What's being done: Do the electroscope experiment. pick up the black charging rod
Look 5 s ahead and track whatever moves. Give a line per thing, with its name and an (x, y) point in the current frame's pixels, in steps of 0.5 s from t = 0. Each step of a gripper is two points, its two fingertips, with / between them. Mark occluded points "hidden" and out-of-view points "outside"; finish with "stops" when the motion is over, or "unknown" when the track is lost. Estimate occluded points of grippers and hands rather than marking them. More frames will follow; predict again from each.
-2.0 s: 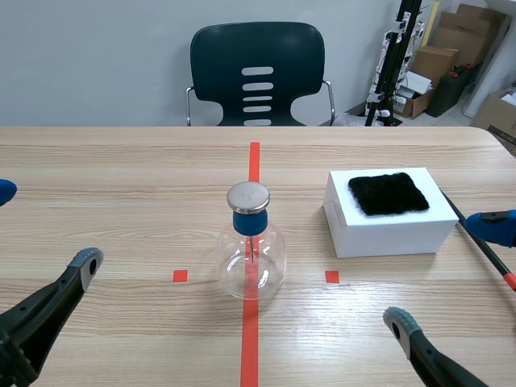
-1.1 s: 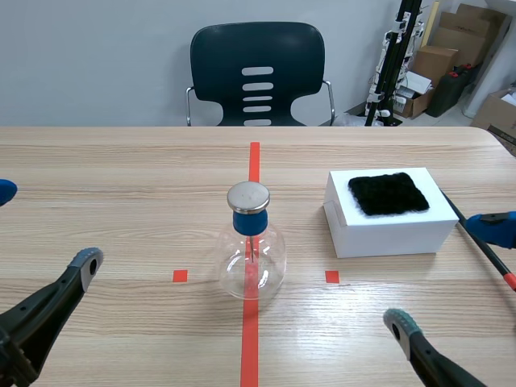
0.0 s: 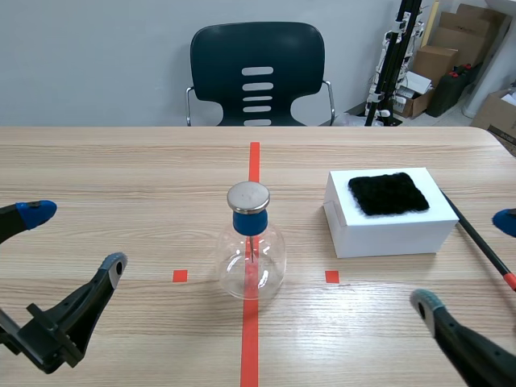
robot's left gripper: (56, 214)/(118, 256) (59, 227)/(116, 258) (77, 236)/(128, 276) (86, 245)/(133, 295) (89, 254)/(131, 308) (101, 257)/(139, 319) (101, 261)/(138, 324) stops
robot's right gripper: (424, 310)/(495, 237) (479, 222)/outside (485, 185)/outside (498, 217)/outside (465, 258)/outside (487, 271)/outside (476, 287)/outside (480, 288)/outside (479, 296)/outside (474, 297)/outside (479, 299)/outside

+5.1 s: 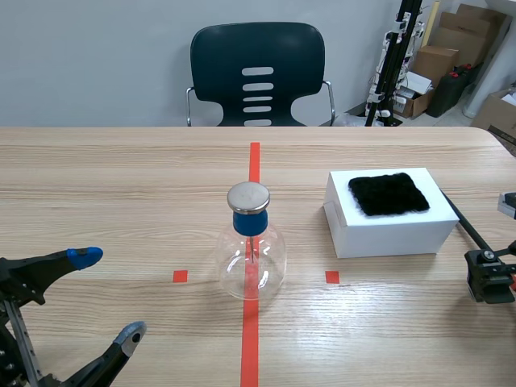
black charging rod: (481, 244) (481, 244) (481, 244) (481, 243) (482, 242) (485, 235) (492, 168) (492, 32) (427, 74) (395, 193) (385, 253)
robot's right gripper: (478, 298)/outside (484, 293)/outside (494, 292)/outside (503, 292)/outside (507, 292)/(514, 291) (514, 293)/outside outside outside outside outside outside

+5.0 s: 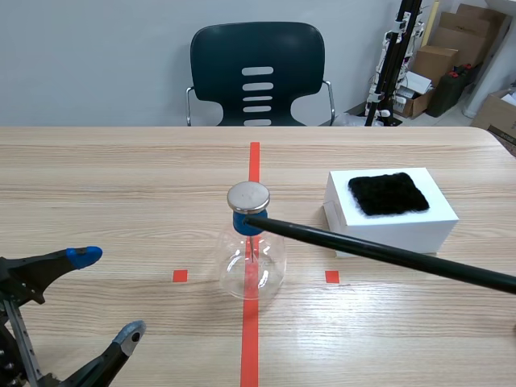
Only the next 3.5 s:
black charging rod: (385, 253) (385, 234) (384, 229) (384, 229) (384, 229) (382, 231) stops

